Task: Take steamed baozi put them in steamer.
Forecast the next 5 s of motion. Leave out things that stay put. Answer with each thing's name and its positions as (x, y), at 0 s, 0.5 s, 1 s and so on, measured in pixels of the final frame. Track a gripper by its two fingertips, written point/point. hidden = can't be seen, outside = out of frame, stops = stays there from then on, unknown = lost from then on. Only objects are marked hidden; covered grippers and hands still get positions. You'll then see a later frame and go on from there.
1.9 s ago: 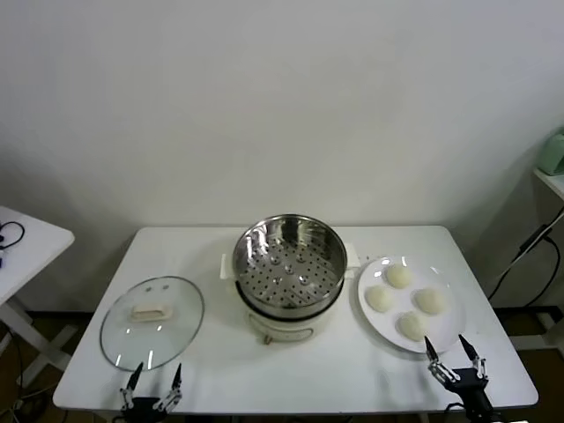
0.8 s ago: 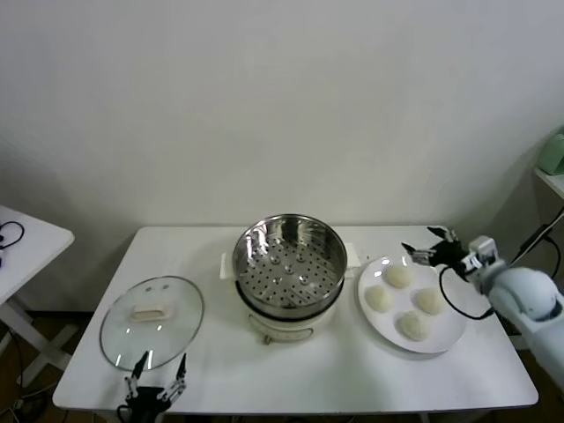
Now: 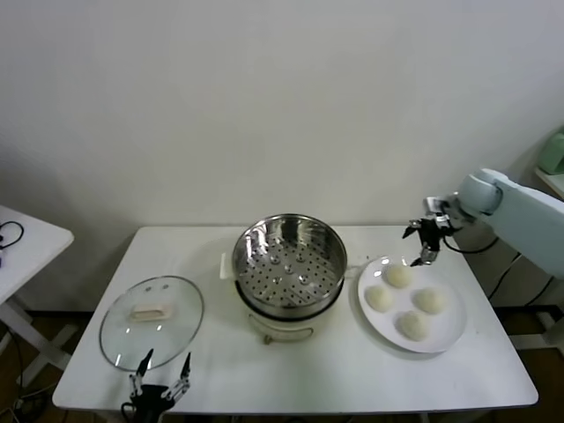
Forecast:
white baozi: (397, 276) (397, 276) (397, 276) (397, 276) (395, 275) (398, 263) (352, 234) (302, 213) (289, 238) (287, 246) (287, 245)
robot's right gripper: (405, 242)/(413, 270) (401, 249)/(412, 275) (397, 260)/(407, 285) (394, 260)/(403, 285) (393, 265)/(400, 286) (394, 251)/(401, 267) (347, 196)/(360, 210) (284, 214)/(303, 220) (277, 243)/(296, 245) (277, 244)/(297, 245) (274, 234)/(306, 239)

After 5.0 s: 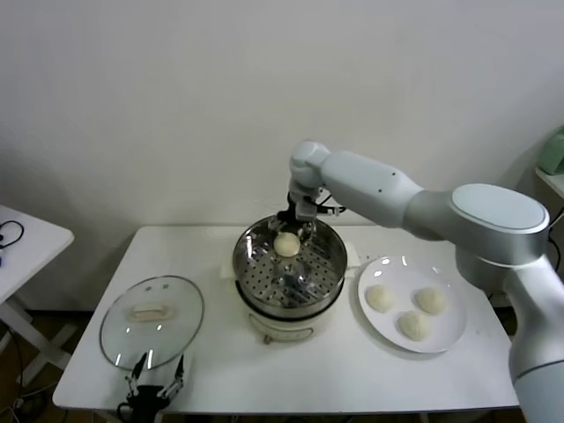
white baozi: (379, 298) (379, 298) (379, 298) (379, 298) (379, 298) (379, 298) (381, 284) (388, 252) (323, 236) (277, 240) (266, 265)
robot's right gripper: (274, 234)/(306, 239) (331, 203)/(361, 222) (393, 248)/(407, 279) (388, 282)/(395, 312) (385, 280)/(388, 309) (380, 285)/(383, 309) (383, 280)/(386, 302) (386, 230)/(393, 253) (314, 198)/(321, 222) (269, 231)/(277, 253) (265, 253)/(272, 275)

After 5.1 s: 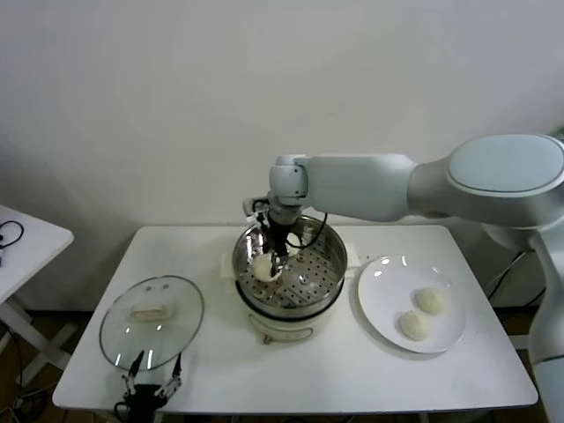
white baozi: (414, 325) (414, 325) (414, 325) (414, 325) (414, 325) (414, 325) (414, 325) (412, 321) (391, 258) (334, 239) (308, 277)
robot's right gripper: (265, 254)/(273, 275) (261, 253)/(270, 279) (283, 233)/(295, 261) (378, 235)/(393, 266) (415, 281)/(430, 313) (416, 304)/(430, 335) (411, 311)/(422, 341) (407, 308)/(416, 330) (378, 242)/(397, 263) (317, 236)/(347, 246) (288, 281)/(316, 282)

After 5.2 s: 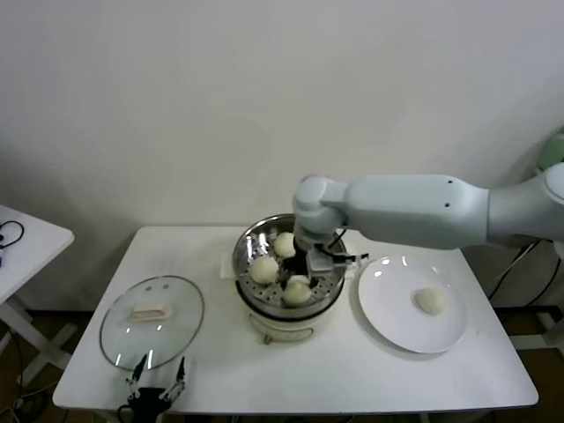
white baozi: (431, 300) (431, 300) (431, 300) (431, 300) (431, 300) (431, 300) (429, 298) (427, 289) (410, 241) (374, 239) (334, 251)
robot's right gripper: (282, 291)/(309, 290) (271, 288)/(306, 287) (323, 228)/(359, 240) (422, 245)/(446, 274) (431, 274)/(446, 303) (429, 287)/(441, 316) (429, 287)/(438, 310) (425, 281)/(432, 300) (410, 230)/(420, 250) (358, 203)/(369, 225) (315, 230)/(325, 251)

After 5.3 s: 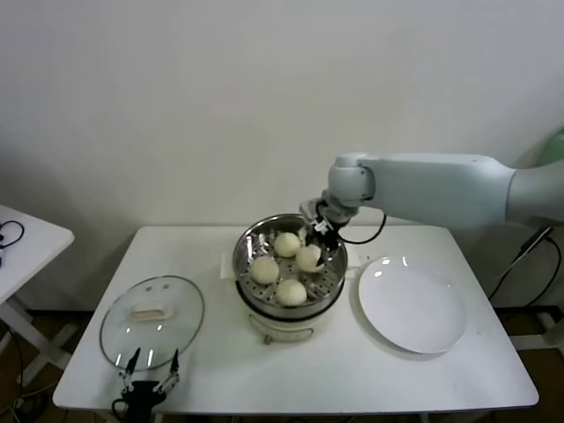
glass lid with white handle: (152, 323) (152, 323) (152, 323) (152, 323) (152, 323) (152, 323) (152, 323) (152, 323) (152, 323) (146, 315) (136, 300)
robot's left gripper: (136, 353)/(173, 353) (135, 353)/(172, 354) (130, 346)/(167, 347) (122, 336)/(160, 338) (104, 323)/(143, 330) (119, 311)/(143, 331) (119, 301)/(134, 323) (122, 296)/(135, 318) (125, 293)/(138, 315) (133, 299)/(139, 310) (133, 302)/(134, 304)
robot's right gripper: (308, 246)/(318, 267) (306, 250)/(319, 273) (312, 223)/(326, 253) (324, 190)/(313, 224) (381, 179)/(350, 202) (458, 247)/(420, 254) (486, 284)/(447, 283) (497, 297)/(457, 294) (499, 301)/(459, 297) stops

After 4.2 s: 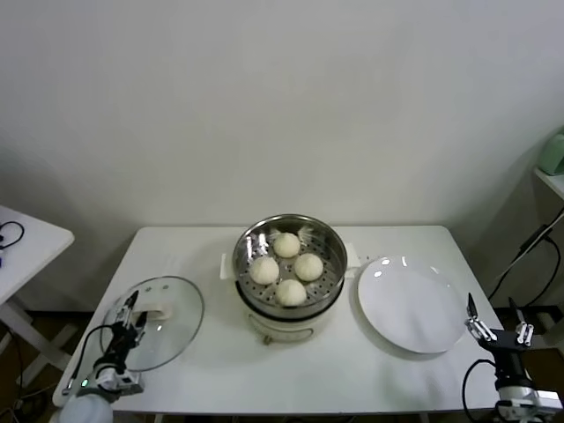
glass lid with white handle: (152, 323) (142, 309) (132, 294) (129, 274) (160, 242) (224, 252) (264, 258) (288, 261) stops
robot's left gripper: (129, 296)/(140, 315) (136, 303)/(139, 308) (125, 295)/(126, 297) (103, 255)/(105, 257) (135, 216)/(136, 219) (211, 230)/(212, 232) (263, 244)/(263, 246) (277, 237)/(277, 240) (277, 237)/(278, 239) (277, 238)/(277, 241) (273, 231)/(276, 247)
robot's right gripper: (500, 301)/(459, 296) (500, 300)/(460, 295) (502, 298)/(462, 293) (503, 298)/(462, 292) (501, 304)/(461, 299) (503, 310)/(463, 303) stops

